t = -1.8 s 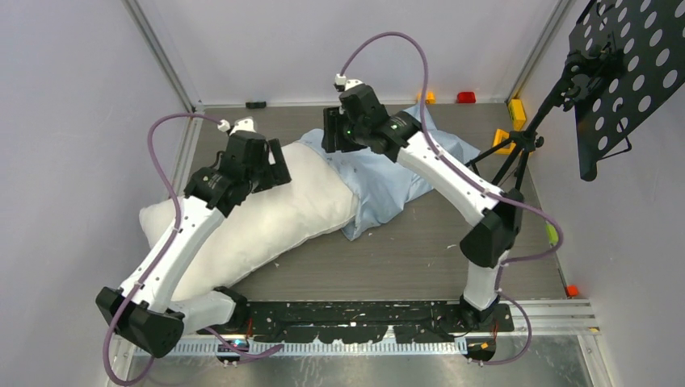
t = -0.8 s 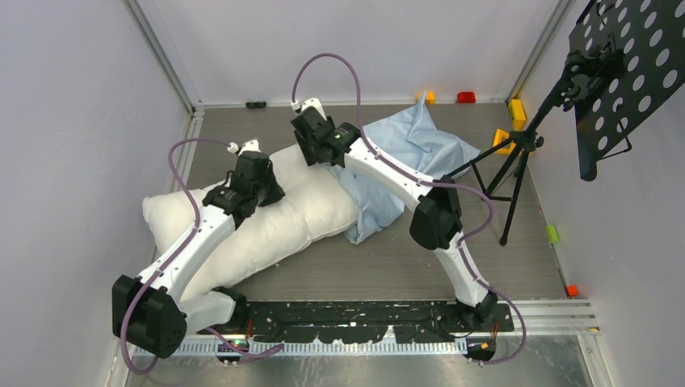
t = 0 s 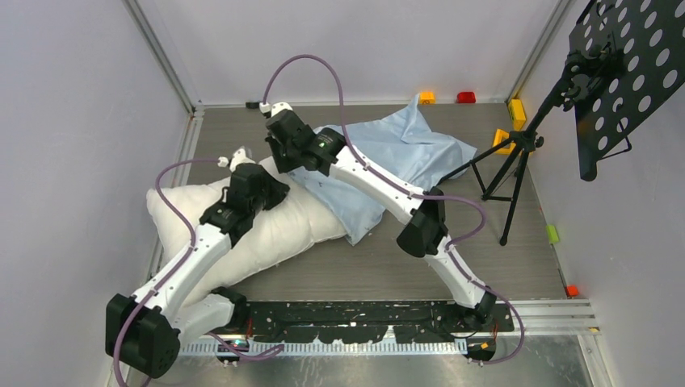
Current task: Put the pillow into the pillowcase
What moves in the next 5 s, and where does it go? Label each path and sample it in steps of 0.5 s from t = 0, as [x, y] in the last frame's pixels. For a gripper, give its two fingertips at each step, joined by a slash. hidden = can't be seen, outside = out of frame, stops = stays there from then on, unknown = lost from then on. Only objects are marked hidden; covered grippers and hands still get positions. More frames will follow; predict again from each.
white pillow: [255, 218] [248, 212] [248, 212] [246, 212] [248, 214] [255, 212] [257, 212] [257, 212] [266, 211] [289, 209] [298, 205]
light blue pillowcase: [383, 164] [381, 153] [379, 152] [376, 154] [379, 158] [381, 154] [382, 152] [382, 151] [381, 147] [377, 137] [369, 129]
robot's left gripper: [284, 187]/[285, 186] [271, 172]/[272, 171] [271, 172]/[271, 171] [270, 173]/[271, 172] [286, 176]/[287, 175] [263, 175]/[293, 168] [270, 219]/[275, 219] [272, 217]/[273, 217] [270, 215]/[272, 215] [298, 200]/[299, 200] [282, 188]/[283, 187]
robot's right gripper: [277, 165]/[277, 165] [295, 174]/[312, 166] [329, 186]/[344, 179] [297, 206]/[297, 206] [321, 167]/[321, 167] [332, 168]/[332, 168] [328, 192]/[343, 188] [331, 214]/[350, 210] [349, 200]/[349, 200] [307, 157]/[307, 157] [294, 148]/[300, 147]

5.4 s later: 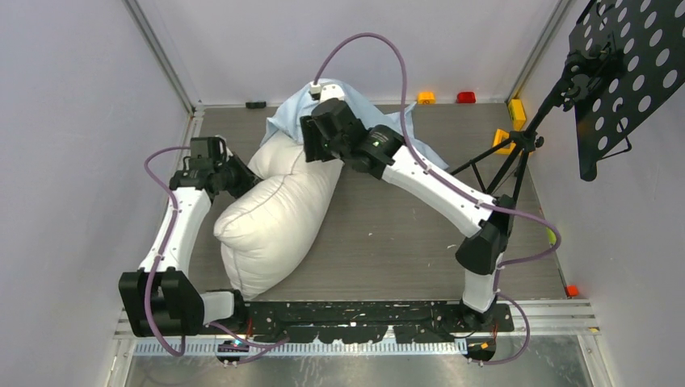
white pillow: [285, 201] [281, 199] [279, 197] [288, 199] [297, 199] [300, 195] [300, 195] [301, 183] [306, 180] stops
light blue pillowcase: [356, 127] [349, 125] [345, 123] [367, 136] [387, 151] [390, 157] [387, 156] [361, 124] [359, 127] [364, 136] [362, 133]
robot's left gripper: [265, 185]/[266, 185] [260, 185]/[261, 184] [258, 185]/[259, 184] [262, 184]/[263, 183] [244, 150]/[268, 131] [220, 217]/[250, 199] [232, 214]/[251, 202] [266, 202]/[268, 201] [255, 198]/[256, 197] stops
robot's right gripper: [308, 148]/[327, 143] [330, 151]/[346, 147] [339, 137]/[341, 137] [288, 131]/[288, 131] [333, 141]/[333, 141] [335, 154]/[354, 149] [352, 166]/[368, 160] [291, 158]/[291, 158] [321, 168]/[340, 161] [367, 196]/[386, 190] [357, 191]/[377, 186]

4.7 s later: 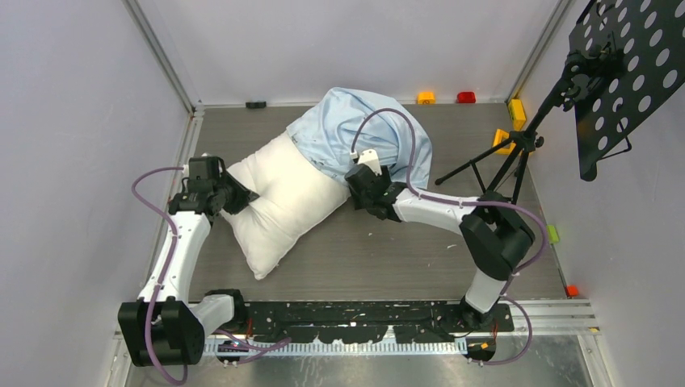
light blue pillowcase: [364, 136] [360, 130] [360, 130] [359, 119] [358, 108] [352, 104] [351, 107] [350, 111] [347, 107] [348, 106] [356, 110]
robot's left gripper: [256, 198]/[257, 197] [256, 197]/[257, 196] [256, 196]/[257, 195] [268, 192]/[270, 191] [267, 172]/[291, 158] [289, 189]/[319, 187] [277, 174]/[278, 173] [274, 169]/[275, 169] stops
robot's right gripper: [362, 197]/[382, 191] [364, 183]/[379, 180] [378, 175]/[378, 175] [312, 137]/[312, 137] [323, 111]/[323, 111] [320, 126]/[320, 126] [308, 151]/[308, 151] [335, 155]/[355, 148] [354, 177]/[373, 170] [356, 170]/[372, 165] [336, 154]/[336, 154]

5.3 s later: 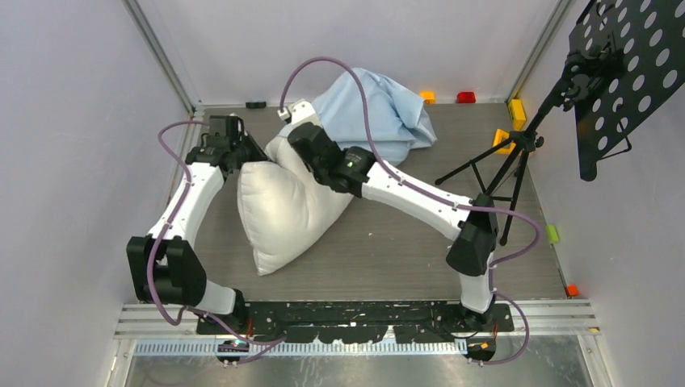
white pillow: [310, 175] [319, 175] [317, 174] [324, 176] [330, 169] stops
light blue pillowcase: [366, 115] [383, 123] [383, 123] [383, 124] [385, 116] [387, 133] [387, 133] [387, 132] [386, 132] [387, 132] [392, 136]
robot's left gripper: [276, 167]/[277, 166] [253, 167]/[279, 151] [218, 171]/[250, 155] [247, 209]/[273, 192] [261, 190]/[263, 188] [251, 181]/[253, 178] stops
robot's right gripper: [314, 147]/[314, 147] [323, 143]/[323, 143] [320, 142]/[320, 142] [322, 143]/[322, 143] [294, 148]/[294, 148] [335, 161]/[355, 153] [361, 181]/[373, 175] [366, 175]/[378, 169] [369, 181]/[378, 178] [370, 185]/[379, 183] [376, 176]/[377, 176]

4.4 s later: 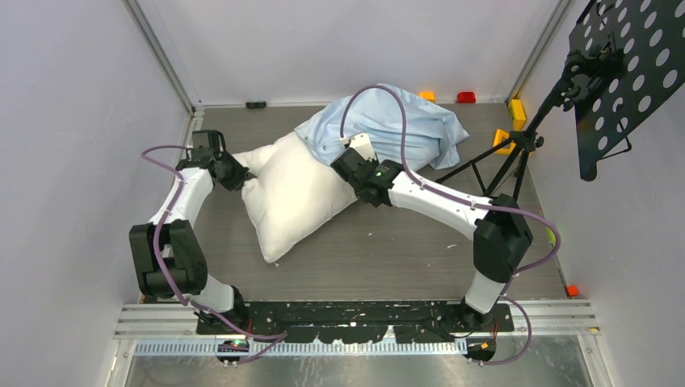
white pillow: [332, 171] [335, 170] [337, 169] [340, 168] [335, 161] [336, 154] [342, 150] [342, 150] [342, 150] [342, 148] [354, 138]
light blue pillowcase: [386, 132] [392, 136] [397, 140] [402, 144] [389, 129] [384, 124] [389, 135] [389, 136] [389, 136] [389, 135] [390, 100]
robot's left gripper: [251, 181]/[253, 178] [251, 181]/[253, 178] [253, 185]/[256, 182] [226, 190]/[255, 171] [287, 206]/[288, 206] [298, 188]/[299, 187] [275, 187]/[275, 186] [275, 182]/[275, 180] [273, 181]/[274, 180] [272, 178]/[273, 177] [276, 175]/[280, 172]
robot's right gripper: [370, 185]/[379, 182] [375, 178]/[380, 177] [319, 205]/[319, 205] [334, 178]/[334, 178] [301, 166]/[301, 166] [317, 136]/[317, 136] [310, 186]/[327, 179] [346, 197]/[363, 193] [340, 198]/[356, 193] [352, 190]/[355, 189] [329, 133]/[329, 133]

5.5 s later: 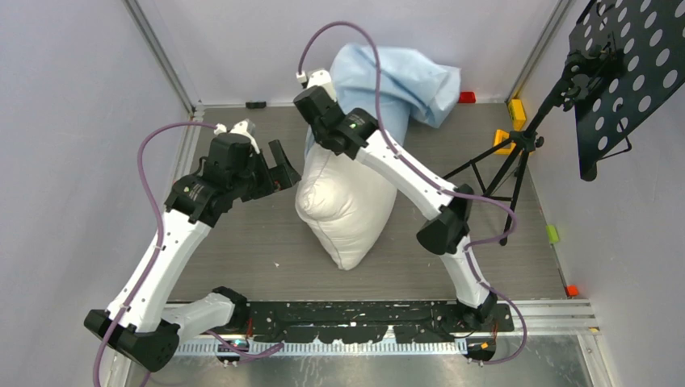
white pillow: [358, 156] [338, 167] [325, 174] [323, 171] [317, 168] [327, 162] [336, 158] [342, 154] [345, 151] [342, 150] [342, 144]
light blue pillowcase: [383, 94] [357, 108] [338, 117] [338, 116] [342, 123] [361, 126] [375, 127] [380, 127] [383, 126] stops
robot's left gripper: [269, 187]/[300, 176] [270, 205]/[296, 197] [265, 208]/[267, 206] [261, 201]/[263, 200] [250, 189]/[251, 188] [230, 171]/[252, 149] [272, 218]/[295, 201] [303, 191]/[304, 190] [284, 200]/[297, 190] [249, 206]/[263, 192] [245, 205]/[258, 190]
robot's right gripper: [326, 128]/[326, 128] [305, 148]/[318, 144] [334, 142]/[353, 133] [347, 132]/[349, 131] [324, 196]/[324, 196] [331, 173]/[331, 173] [323, 173]/[323, 173] [318, 184]/[318, 184] [304, 157]/[324, 148] [303, 175]/[321, 161] [315, 150]/[315, 150]

